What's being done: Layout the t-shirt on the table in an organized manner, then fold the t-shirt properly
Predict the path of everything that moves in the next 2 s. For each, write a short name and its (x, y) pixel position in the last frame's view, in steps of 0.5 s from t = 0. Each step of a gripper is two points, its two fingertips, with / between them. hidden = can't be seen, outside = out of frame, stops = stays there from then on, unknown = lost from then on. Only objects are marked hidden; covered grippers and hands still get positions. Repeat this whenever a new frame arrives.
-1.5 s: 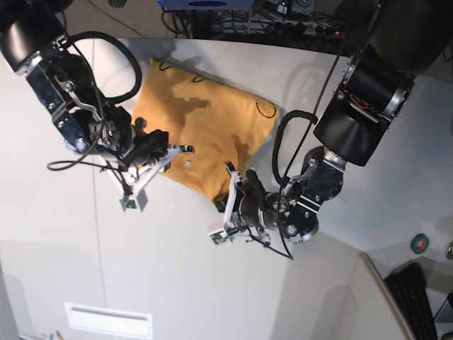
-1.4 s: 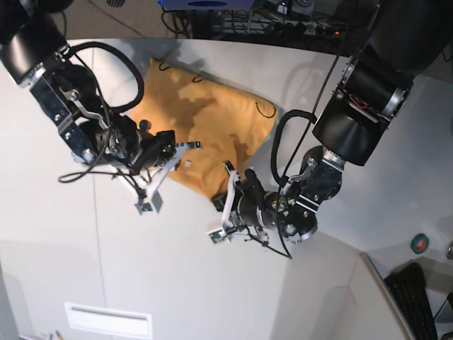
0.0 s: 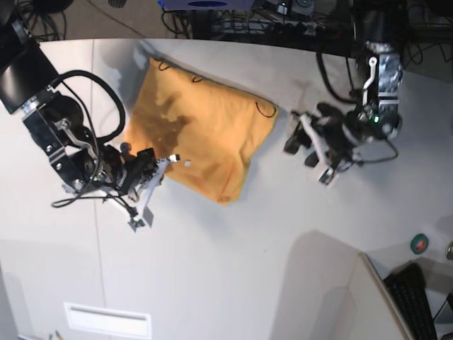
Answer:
robot's left gripper: (301, 167)/(283, 154) (315, 92)/(315, 92) outside outside outside
robot's right gripper: (161, 181)/(154, 183) (109, 171)/(109, 171) (42, 116)/(41, 116) (26, 16)/(25, 16) outside

